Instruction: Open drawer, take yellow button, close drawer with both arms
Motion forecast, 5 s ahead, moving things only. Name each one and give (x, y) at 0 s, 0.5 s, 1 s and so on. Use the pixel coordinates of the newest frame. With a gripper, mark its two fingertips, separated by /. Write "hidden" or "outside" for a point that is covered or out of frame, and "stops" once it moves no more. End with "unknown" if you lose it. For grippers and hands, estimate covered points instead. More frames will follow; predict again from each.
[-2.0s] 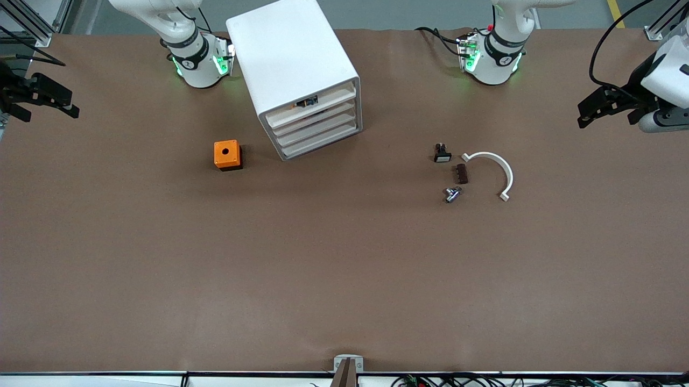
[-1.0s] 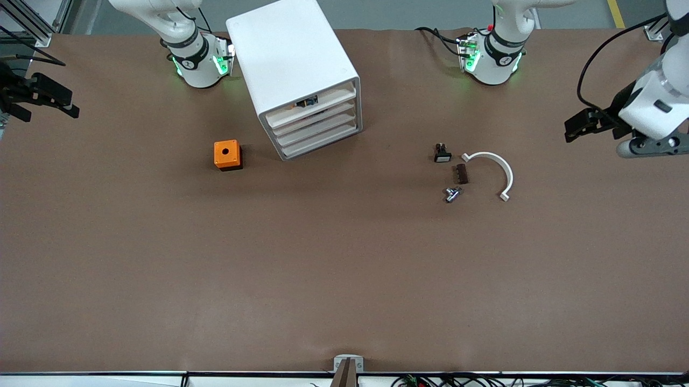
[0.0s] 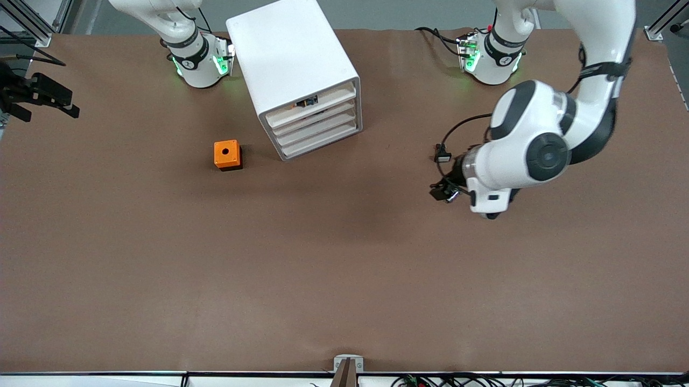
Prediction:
white drawer: (299, 82) (299, 82) (299, 82) (299, 82) (304, 92) (312, 109) (321, 127) (323, 132) stops
yellow button with black and blue body: (305, 103) (305, 103) (305, 103) (305, 103) (310, 113) (318, 131) (327, 149) (329, 155) stops
robot's left gripper: (432, 187)/(454, 161) (376, 170)/(383, 136) (349, 144)/(348, 114) (332, 120)/(329, 101) (324, 104)/(323, 97) (330, 116)/(329, 112) (351, 154)/(350, 150) (360, 175)/(358, 153) (399, 215)/(398, 185) (434, 227)/(437, 195) (444, 221)/(459, 190)
robot's right gripper: (32, 117)/(76, 114) (32, 117)/(76, 114) (32, 117)/(76, 114) (32, 117)/(76, 114) (34, 119)/(78, 116) (68, 167)/(106, 164) (91, 165)/(125, 174) (236, 139)/(264, 161) (309, 137)/(328, 162) (316, 139)/(332, 166) (324, 139)/(337, 163)

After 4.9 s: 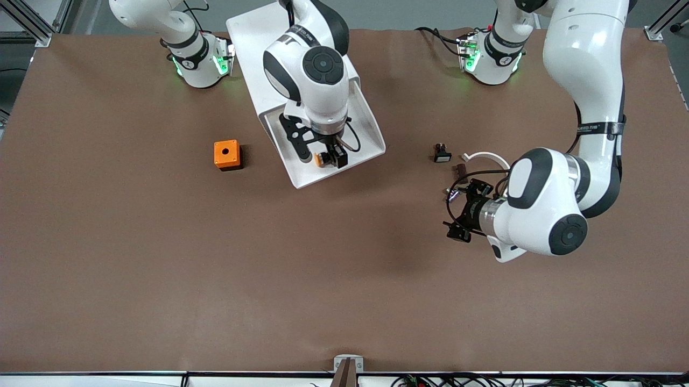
white drawer: (323, 132) (323, 132) (323, 132) (318, 122) (309, 103) (303, 89) (299, 82) stops
yellow button with black and blue body: (329, 157) (328, 157) (232, 195) (161, 223) (138, 234) (133, 236) stops
robot's left gripper: (446, 222)/(459, 191) (433, 214)/(457, 191) (384, 207)/(411, 189) (344, 180)/(371, 165) (320, 146)/(346, 131) (314, 131)/(338, 116) (323, 146)/(348, 130) (380, 199)/(407, 179) (460, 206)/(492, 188) (534, 186)/(572, 170) (573, 159)/(617, 150)
robot's right gripper: (322, 138)/(336, 163) (329, 149)/(335, 161) (251, 172)/(263, 183) (155, 217)/(169, 221) (121, 231)/(134, 232) (123, 229)/(136, 230) (112, 231)/(138, 233) (73, 204)/(106, 208) (49, 179)/(87, 185) (39, 181)/(81, 185) (30, 159)/(72, 166)

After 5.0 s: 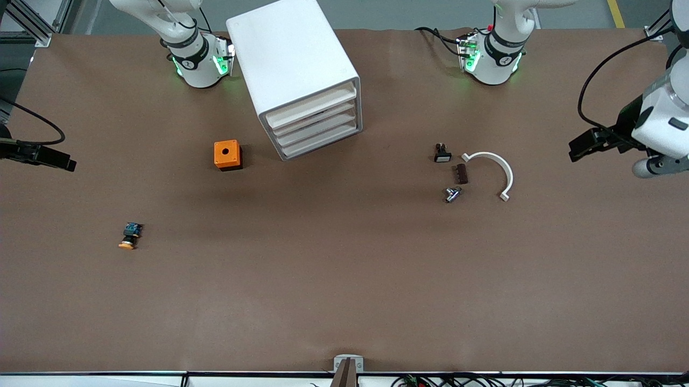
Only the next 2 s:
robot's left gripper: (573, 159)/(617, 150) (569, 131)/(613, 126) stops
robot's right gripper: (30, 159)/(72, 166) (21, 146)/(66, 151) (15, 129)/(61, 131) (23, 133)/(67, 134) (21, 132)/(65, 132)

